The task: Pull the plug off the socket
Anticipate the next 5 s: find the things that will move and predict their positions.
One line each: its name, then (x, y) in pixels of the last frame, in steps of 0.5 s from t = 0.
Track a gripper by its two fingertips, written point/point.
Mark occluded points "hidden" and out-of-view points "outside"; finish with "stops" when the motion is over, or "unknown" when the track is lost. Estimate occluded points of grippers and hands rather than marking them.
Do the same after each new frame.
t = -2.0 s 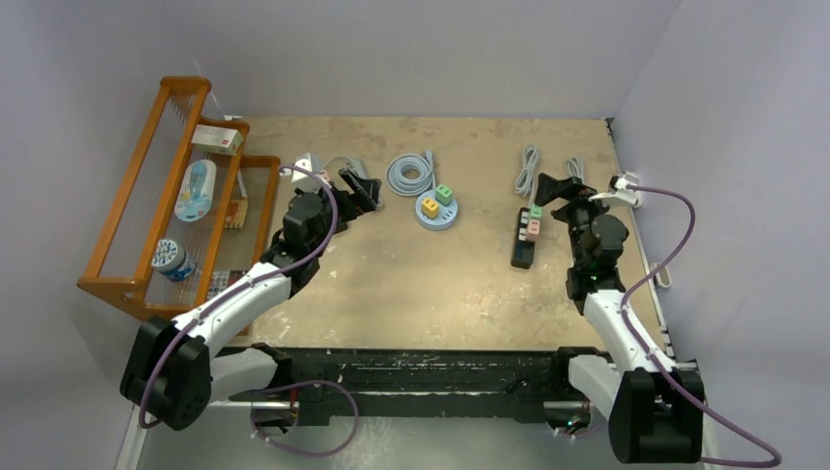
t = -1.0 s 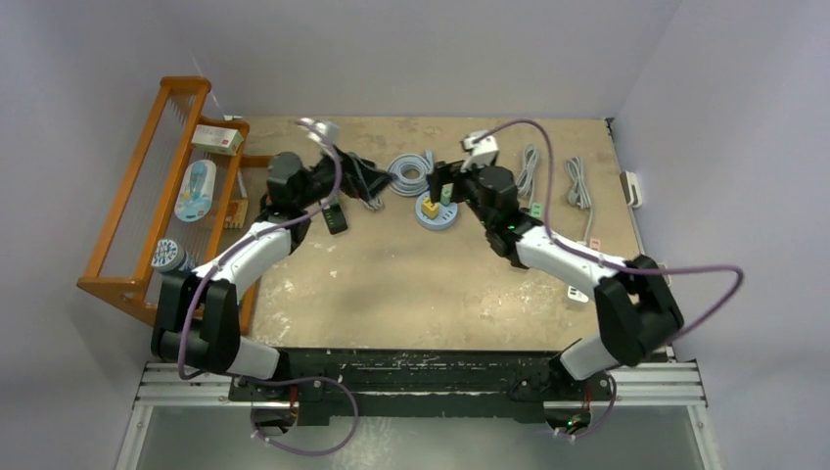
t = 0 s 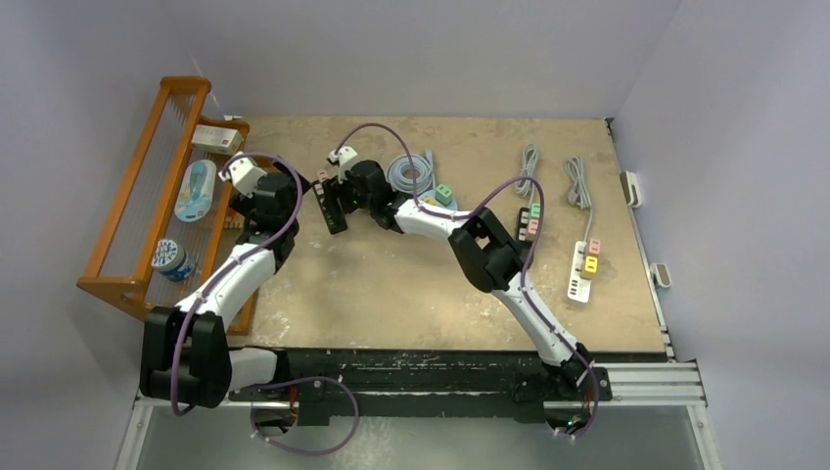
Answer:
black power strip: (329, 208) (335, 212) (346, 189) (344, 200) (348, 199) (344, 211) (341, 213) (340, 216) (343, 215) stops
green plug: hidden (335, 193) (353, 170) (350, 182) (356, 181) (363, 167) (471, 124) (476, 145) (480, 154) hidden (480, 154)
pink plug: (324, 178) (324, 183) (341, 160) (337, 171) (344, 170) (341, 183) (340, 186) (339, 188) (343, 188) stops
robot's left gripper: (264, 199)/(293, 173) (284, 215)/(311, 192) (310, 211)/(331, 188) (325, 202)/(337, 184) (340, 189)/(342, 184) (335, 204)/(338, 197) (331, 206)/(335, 199) (330, 207)/(335, 200) (334, 206)/(339, 200) stops
robot's right gripper: (324, 203)/(340, 192) (336, 202)/(342, 198) (349, 181)/(354, 179) (348, 190)/(353, 187) (353, 191)/(357, 188) (362, 176)/(367, 172) (468, 128)/(473, 129) (471, 151)/(477, 152) (472, 142)/(495, 147) (379, 158)/(397, 148) (357, 187)/(369, 178)

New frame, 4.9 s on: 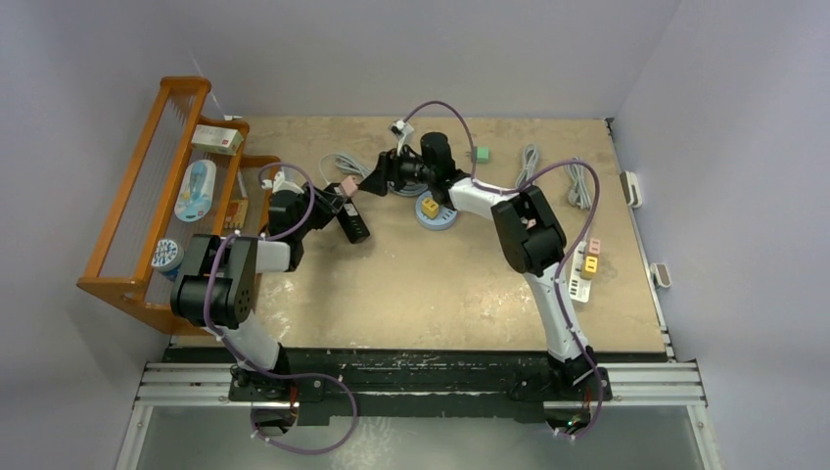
black power strip: (346, 213) (349, 211) (352, 210) (346, 208) (339, 191) (334, 175) (330, 176) (326, 178) stops
pink plug: (349, 186) (350, 183) (351, 180) (393, 141) (442, 125) (432, 136) (432, 139) stops
robot's left gripper: (339, 203)/(345, 198) (340, 203)/(346, 198) (338, 206)/(344, 200) (336, 204)/(342, 197) (332, 185)/(340, 179) (330, 165)/(341, 162) (296, 165)/(324, 159) (332, 130)/(364, 138) (361, 152)/(382, 177) (365, 165)/(385, 180) (369, 177)/(383, 177)
robot's right gripper: (360, 186)/(373, 177) (347, 184)/(358, 175) (346, 189)/(349, 187) (391, 148)/(396, 146) (444, 118)/(449, 118) (432, 137)/(436, 137) (426, 143)/(440, 144) (441, 122)/(467, 120) (428, 203)/(454, 200) stops

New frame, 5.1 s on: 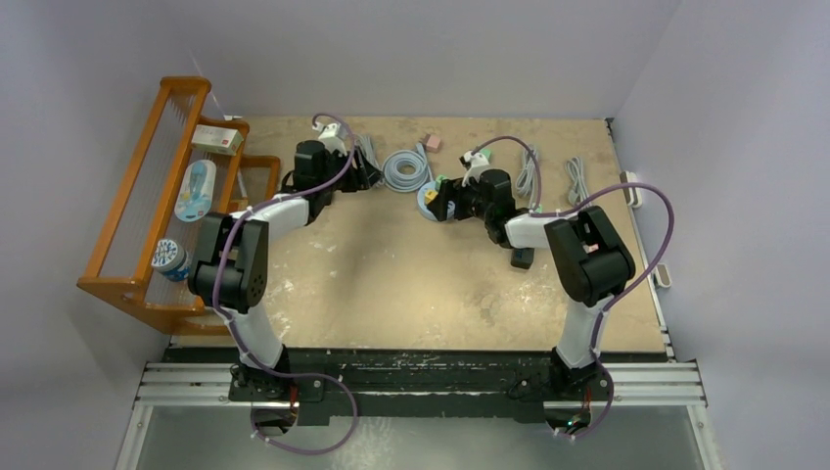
black power strip: (323, 179) hidden hidden (319, 179) (312, 176) (309, 175) (308, 174) (307, 173) (302, 168) (295, 163) (293, 161)
round blue socket: (437, 201) (436, 199) (434, 192) (412, 199) (383, 216) (377, 222) (377, 223) (376, 225) (357, 227) stops
yellow plug: (432, 197) (429, 193) (428, 187) (406, 192) (381, 207) (385, 209) (396, 206) (408, 204) (426, 205) (428, 220) (428, 225)
green plug: (442, 183) (441, 180) (438, 174) hidden (393, 198) (389, 204) (388, 208) (388, 211) (369, 214) stops
robot's left gripper: (368, 175)/(382, 174) (368, 181)/(382, 178) (365, 183)/(380, 178) (355, 205)/(368, 195) (356, 205)/(364, 192) (355, 216)/(364, 202) (357, 231)/(361, 222) (368, 213)/(373, 207) (327, 212)/(333, 205) (335, 214)/(342, 208) (340, 215)/(347, 210)
robot's right gripper: (429, 205)/(452, 199) (425, 198)/(447, 188) (426, 195)/(434, 190) (404, 202)/(409, 198) (380, 217)/(383, 214) (373, 228)/(376, 224) (368, 235)/(371, 231) (402, 217)/(406, 213) (426, 232)/(429, 232) (407, 208)/(428, 203) (365, 211)/(382, 201)

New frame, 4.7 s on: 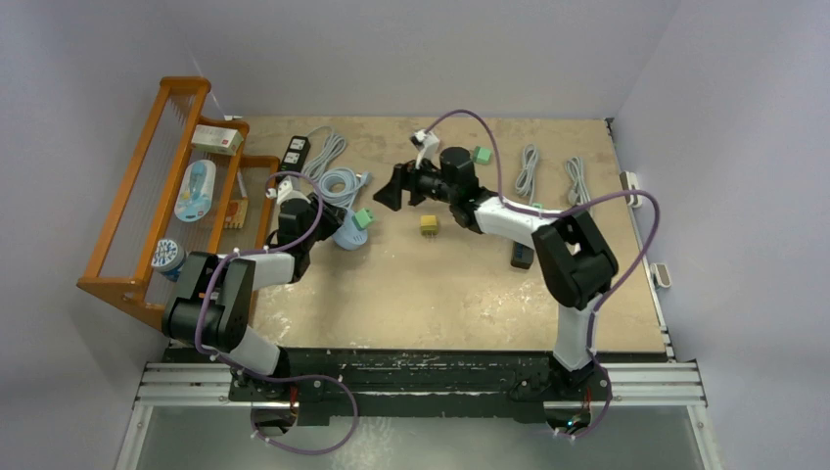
round blue socket: (349, 230) (352, 229) (355, 229) (350, 226) (336, 231) (331, 236) stops
green plug: (362, 218) (364, 217) (367, 216) (423, 175) (479, 151) (488, 165) stops
robot's left gripper: (338, 215)/(345, 210) (341, 216)/(348, 211) (340, 215)/(346, 210) (333, 212)/(340, 205) (315, 225)/(328, 213) (283, 242)/(305, 219) (289, 229)/(312, 205) (321, 230)/(347, 211) (399, 225)/(429, 219) (457, 249)/(483, 252) (481, 247)/(507, 252)
robot's right gripper: (377, 195)/(397, 185) (363, 219)/(378, 210) (368, 217)/(372, 214) (431, 164)/(436, 163) (483, 148)/(488, 149) (483, 160)/(496, 167) (503, 143)/(532, 151) (519, 210)/(550, 221) (521, 215)/(547, 224) (525, 204)/(536, 208) (525, 204)/(532, 206)

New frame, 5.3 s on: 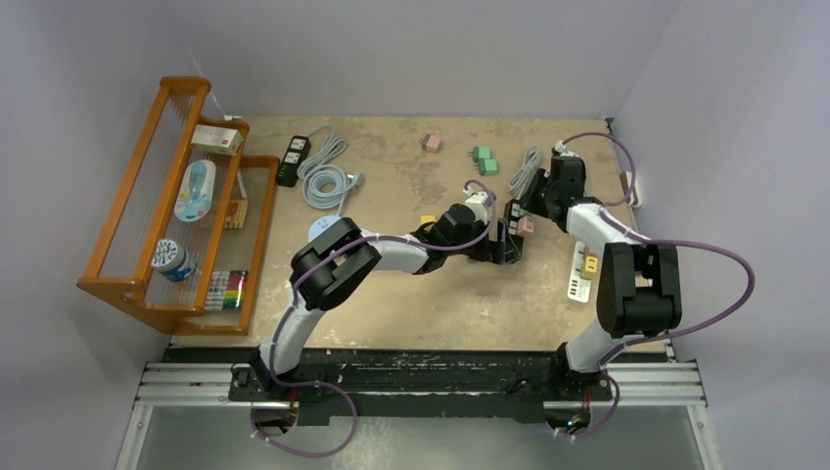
black power strip: (512, 231) (518, 229) (528, 222) (504, 205) (525, 218) (536, 230) (536, 235) (531, 238) stops
green plug: hidden (532, 213) hidden (510, 179) hidden hidden hidden (502, 149) (478, 156) (477, 168) (476, 175)
pink plug: (527, 226) (533, 230) (543, 226) (521, 204) (542, 222) (550, 233) (549, 237) (545, 240) stops
robot's left gripper: (494, 249)/(520, 255) (509, 251)/(518, 251) (527, 251)/(534, 252) (502, 230)/(510, 229) (527, 248)/(534, 249) (533, 268)/(539, 269) (534, 266)/(541, 266) (530, 267)/(536, 268) stops
robot's right gripper: (522, 202)/(529, 204) (527, 201)/(534, 204) (544, 197)/(553, 200) (503, 170)/(510, 172) (536, 191)/(544, 192) (540, 214)/(548, 217) (523, 207)/(531, 208) (500, 132)/(507, 132) (477, 154)/(483, 154) (475, 154)/(500, 155) (508, 179)/(538, 187)

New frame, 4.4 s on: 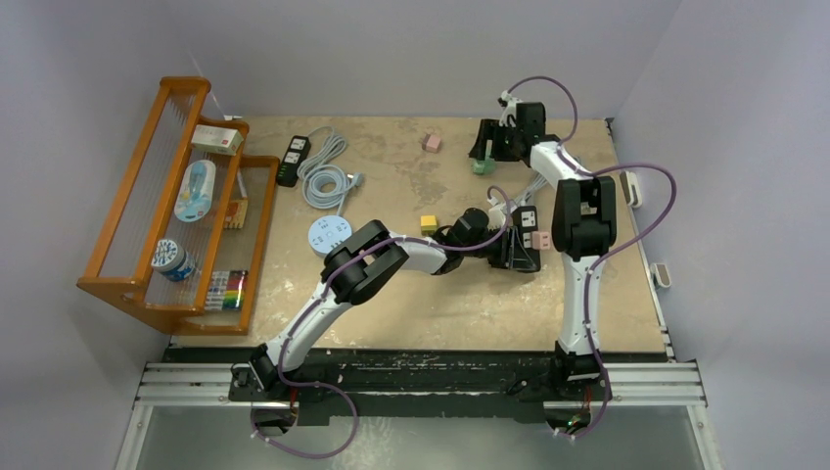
black power strip: (528, 239) (528, 239) (528, 239) (528, 239) (526, 237) (528, 237) (536, 234) (542, 211) (532, 205) stops
green plug: (477, 166) (476, 173) (475, 181) (473, 187) (473, 187) (473, 187) (473, 187) (473, 187) hidden (473, 187) (473, 187)
robot's left gripper: (527, 268)/(533, 269) (527, 268)/(533, 268) (527, 269)/(534, 270) (528, 269)/(534, 270) (528, 269)/(534, 270) (524, 267)/(530, 267) (528, 265)/(534, 264) (537, 231)/(544, 229) (509, 238)/(529, 240) (454, 202)/(481, 204) (359, 203)/(384, 188)
robot's right gripper: (472, 154)/(494, 155) (509, 152)/(541, 159) (511, 201)/(541, 213) (527, 230)/(557, 243) (522, 234)/(551, 246) (534, 238)/(539, 240) (551, 209)/(560, 212) (547, 198)/(555, 201) (552, 188)/(560, 192) (532, 180)/(539, 183) (446, 139)/(452, 139)

